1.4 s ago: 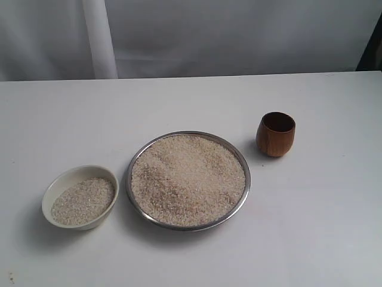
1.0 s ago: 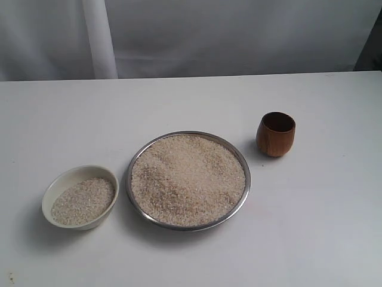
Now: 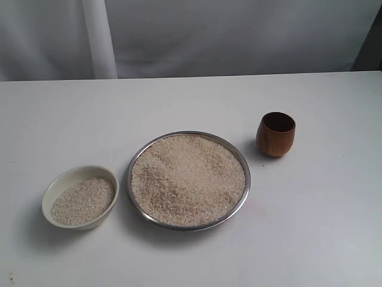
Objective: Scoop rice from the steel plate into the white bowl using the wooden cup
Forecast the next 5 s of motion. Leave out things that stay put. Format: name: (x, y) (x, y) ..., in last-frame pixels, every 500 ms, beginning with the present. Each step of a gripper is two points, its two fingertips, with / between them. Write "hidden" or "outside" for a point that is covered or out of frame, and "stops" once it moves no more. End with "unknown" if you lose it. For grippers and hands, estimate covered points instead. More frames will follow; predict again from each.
robot's right gripper: outside (314, 51)/(314, 51) (294, 98)/(294, 98) (289, 146)/(289, 146) (288, 147)/(289, 147) (268, 152)/(309, 141) (265, 153)/(313, 140) (260, 142)/(309, 129) (254, 126)/(302, 118) (248, 129)/(292, 123) (247, 130)/(290, 126)

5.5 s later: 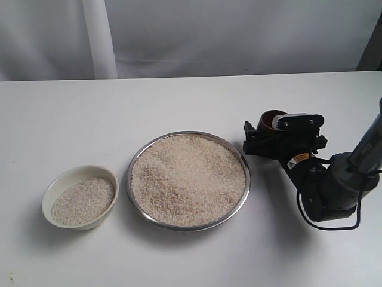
wooden cup: (274, 132) (274, 132) (270, 120) hidden hidden (215, 124) (214, 134) hidden hidden hidden (196, 169)
robot's right gripper: (246, 126)/(289, 121) (252, 125)/(284, 122) (251, 127)/(282, 119) (238, 91)/(267, 65) (225, 100)/(214, 58) (230, 139)/(208, 110) (229, 151)/(205, 124) (224, 161)/(198, 136) (218, 169)/(191, 144) (201, 179)/(180, 147) (197, 192)/(181, 158)

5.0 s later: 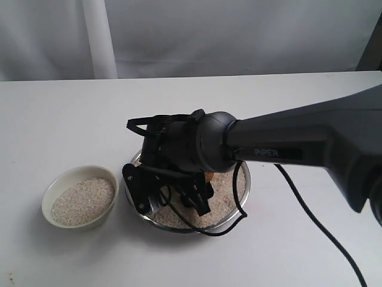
wooden cup: (196, 169) (194, 174) (192, 176) (189, 178) (189, 173) (181, 161) hidden hidden hidden hidden (107, 132)
robot's right gripper: (197, 192)/(181, 158) (192, 200)/(184, 162) (185, 203)/(184, 165) (178, 201)/(183, 164) (173, 189)/(186, 154) (168, 164)/(193, 136) (160, 141)/(184, 109) (111, 131)/(120, 87) (99, 167)/(89, 125) (115, 159)/(94, 123) (109, 155)/(82, 122)

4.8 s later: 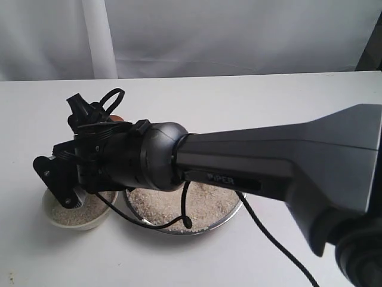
wooden cup: (110, 135) (103, 128) (94, 121) (91, 117) hidden hidden hidden hidden (187, 163) (185, 164) (188, 170)
robot's right gripper: (115, 156)/(91, 122) (102, 152)/(70, 121) (106, 136)/(69, 109) (98, 132)/(57, 109) (111, 136)/(98, 95) (213, 119)/(206, 79) (221, 145)/(205, 113) (215, 160)/(198, 130) (194, 174)/(181, 141) (185, 187)/(178, 151) (179, 189)/(180, 152)

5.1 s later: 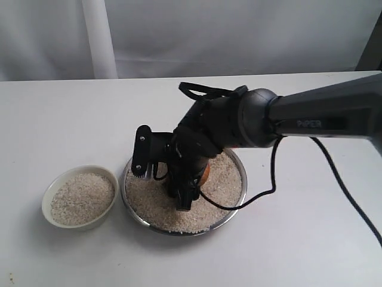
wooden cup: (189, 172) hidden hidden (160, 142) (130, 122) (87, 109) hidden hidden (98, 138) (94, 130) (92, 124)
robot's right gripper: (180, 191)/(183, 154) (161, 182)/(174, 148) (152, 173)/(170, 141) (143, 142)/(165, 109) (130, 140)/(150, 104) (96, 150)/(92, 106) (104, 159)/(85, 122) (108, 161)/(85, 126) (105, 156)/(77, 123) (103, 144)/(70, 114) (103, 137)/(65, 111)

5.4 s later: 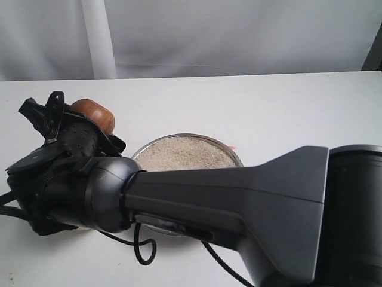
wooden cup: (93, 120) (92, 119) (125, 112) (192, 106) (214, 140) (215, 149) (206, 157) (189, 163) (178, 166) (180, 172) (183, 176)
robot's right gripper: (107, 134)/(68, 109) (107, 132)/(67, 108) (99, 131)/(93, 82) (210, 129)/(197, 91) (220, 157)/(202, 126) (227, 163)/(209, 133) (208, 175)/(191, 144) (193, 183)/(179, 151) (178, 188)/(170, 152) (181, 195)/(178, 158) (172, 198)/(178, 160)

